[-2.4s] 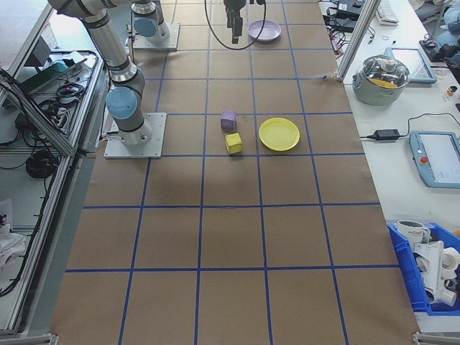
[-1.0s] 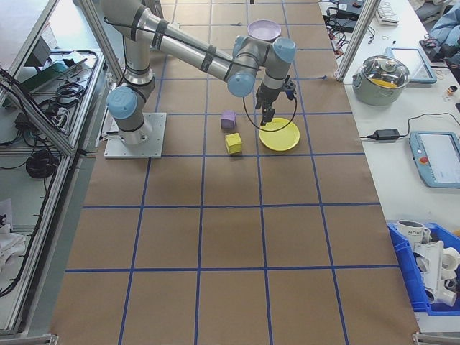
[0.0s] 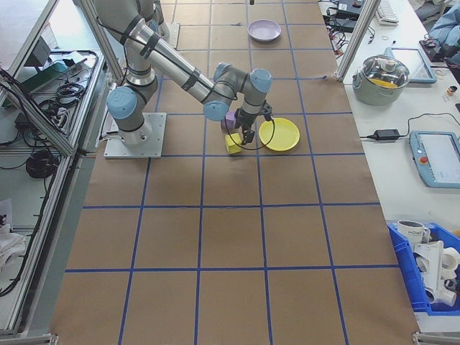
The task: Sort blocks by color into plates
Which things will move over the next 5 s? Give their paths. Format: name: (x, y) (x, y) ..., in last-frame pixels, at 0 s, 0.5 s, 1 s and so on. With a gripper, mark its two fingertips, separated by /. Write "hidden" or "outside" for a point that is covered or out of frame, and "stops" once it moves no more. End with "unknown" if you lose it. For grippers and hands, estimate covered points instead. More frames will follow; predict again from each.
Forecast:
yellow block: (234, 143) (234, 143) (234, 143) (244, 137) (257, 133) (268, 133) (280, 132) stops
robot's right gripper: (238, 129)/(244, 144) (232, 133)/(236, 145) (229, 138)/(231, 144) (236, 139)/(236, 139) (258, 125)/(259, 126) (278, 118)/(279, 121) (279, 118)/(282, 133) (276, 114)/(279, 130) (264, 97)/(262, 111) (243, 104)/(239, 117) (235, 109)/(231, 122)

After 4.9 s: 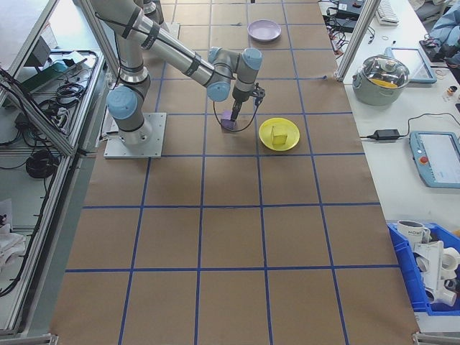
purple block: (229, 120) (234, 114) (239, 108) (244, 94) (249, 65) (246, 62) (242, 62) (239, 62) stops
robot's left gripper: outside/(253, 4) outside/(253, 4) outside/(254, 4) outside/(254, 4) outside/(253, 4) outside/(253, 4) outside/(254, 5) outside/(254, 6) (252, 5)/(255, 15) (247, 26)/(253, 35) (243, 39)/(247, 49)
robot's right gripper: (237, 108)/(233, 121) (229, 117)/(228, 120) (232, 115)/(231, 116) (249, 91)/(249, 93) (252, 65)/(252, 66) (245, 49)/(243, 55) (239, 52)/(235, 63) (244, 49)/(240, 61) (254, 51)/(253, 65) (253, 45)/(253, 60) (238, 26)/(237, 42)

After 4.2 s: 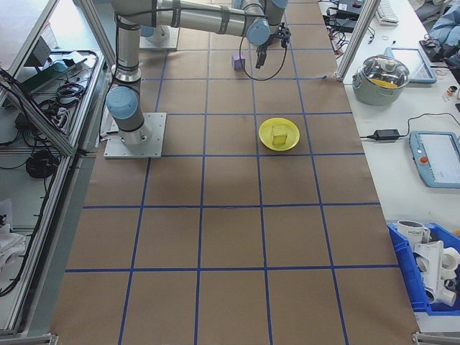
purple block: (239, 62) (239, 62) (239, 62) (239, 62) (239, 62) (242, 53) (252, 32) (260, 17) (265, 15) (267, 22) (268, 27)
robot's left gripper: (251, 15)/(255, 24) (245, 33)/(250, 42) (241, 45)/(245, 55) (240, 51)/(242, 62) (239, 61)/(240, 64) (241, 63)/(241, 63) (250, 38)/(250, 38) (264, 14)/(264, 14) (269, 13)/(269, 20) (271, 16)/(271, 25) (268, 6)/(269, 15)
robot's right gripper: (259, 53)/(258, 67) (244, 33)/(243, 48) (237, 24)/(236, 40) (240, 24)/(239, 40) stops

